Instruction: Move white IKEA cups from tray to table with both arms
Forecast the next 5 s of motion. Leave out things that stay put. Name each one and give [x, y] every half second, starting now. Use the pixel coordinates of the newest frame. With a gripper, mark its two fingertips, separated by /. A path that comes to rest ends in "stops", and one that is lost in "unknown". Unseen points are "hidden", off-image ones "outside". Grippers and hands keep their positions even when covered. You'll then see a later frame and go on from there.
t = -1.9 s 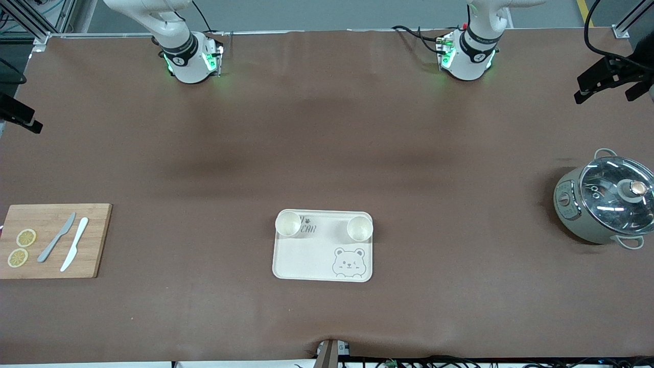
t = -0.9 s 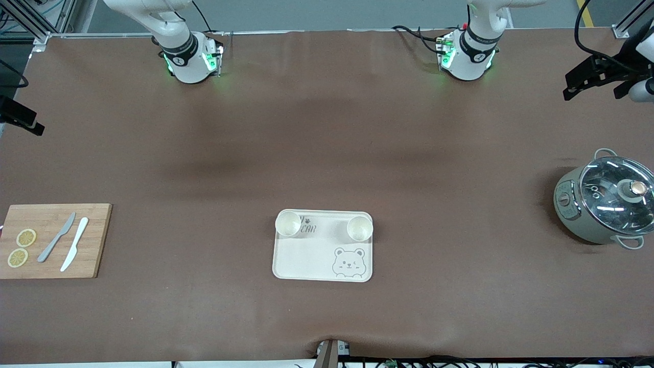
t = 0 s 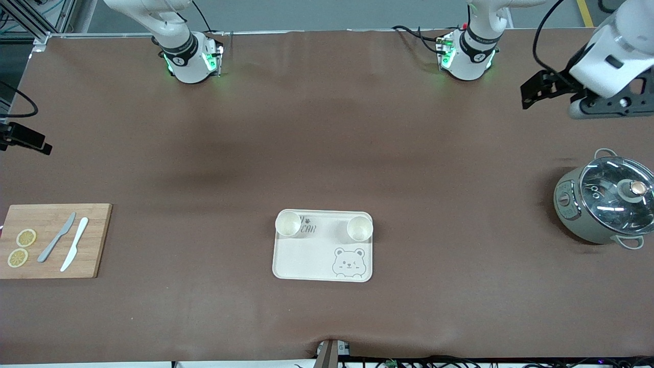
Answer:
white cup: [360, 228] [360, 228] [360, 228] [360, 228] [360, 228] [359, 228] [370, 232] [406, 241] [463, 238] [473, 233] [468, 227]
robot's left gripper: [525, 106]/[569, 104] [470, 141]/[510, 136] [411, 177]/[446, 170] [372, 209]/[400, 200] [361, 223]/[378, 217] [360, 225]/[367, 222] [368, 231]/[369, 230] [417, 237]/[418, 237] [473, 229]/[474, 228] [477, 227]/[478, 226] [476, 225]/[481, 217]
robot's right gripper: [9, 147]/[49, 151] [20, 156]/[59, 160] [38, 172]/[74, 177] [54, 182]/[88, 186] [93, 196]/[123, 203] [127, 202]/[155, 212] [177, 206]/[203, 219] [210, 210]/[234, 225] [242, 210]/[261, 223] [265, 211]/[283, 223] [282, 218]/[287, 221]

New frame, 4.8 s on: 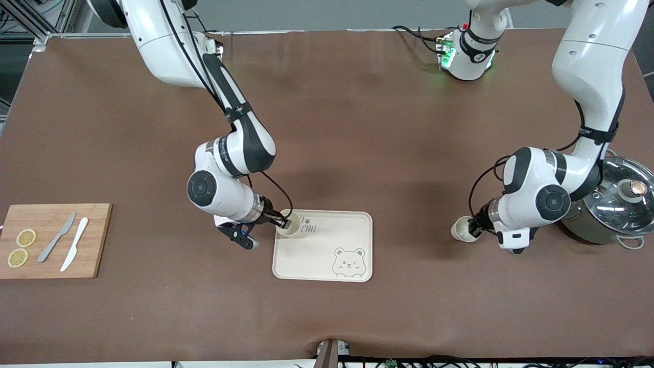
white cup: [288, 223] [289, 226] [266, 226] [219, 222] [168, 214] [148, 207] [141, 202] stops
robot's left gripper: [471, 223]/[472, 221] [482, 233]/[493, 216] [504, 250]/[516, 223] [521, 248]/[534, 221] [551, 228]/[574, 205] [563, 212]/[595, 195] [567, 195]/[607, 185] [587, 166]/[633, 160] [588, 146]/[636, 140] [567, 141]/[612, 137] [565, 139]/[610, 135]
robot's right gripper: [275, 215]/[289, 223] [283, 220]/[283, 221] [264, 220]/[265, 221] [203, 216]/[204, 216] [150, 211]/[150, 211] [130, 204]/[130, 204] [125, 200]/[126, 200] [125, 196]/[131, 196] [89, 201]/[116, 201] [36, 190]/[70, 188] outside/[29, 153]

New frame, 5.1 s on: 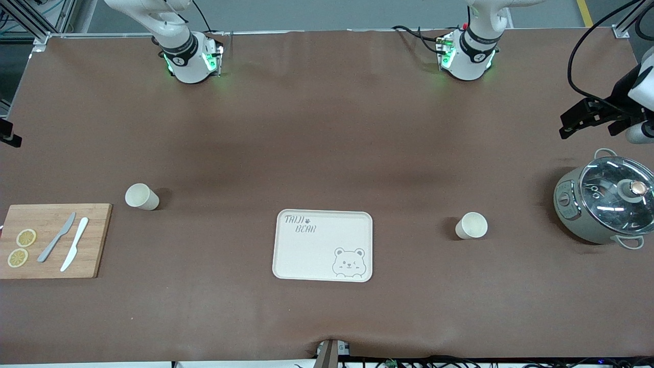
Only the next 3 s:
robot's left gripper: [563, 136]/[608, 133] [554, 129]/[598, 127] [552, 128]/[596, 125] [549, 127]/[593, 125] [538, 122]/[582, 122] [542, 121]/[587, 120] [565, 111]/[611, 111]
robot's right gripper: outside/[20, 144] outside/[14, 124] outside/[19, 123] outside/[21, 123] outside/[30, 123] outside/[43, 119] outside/[39, 119]

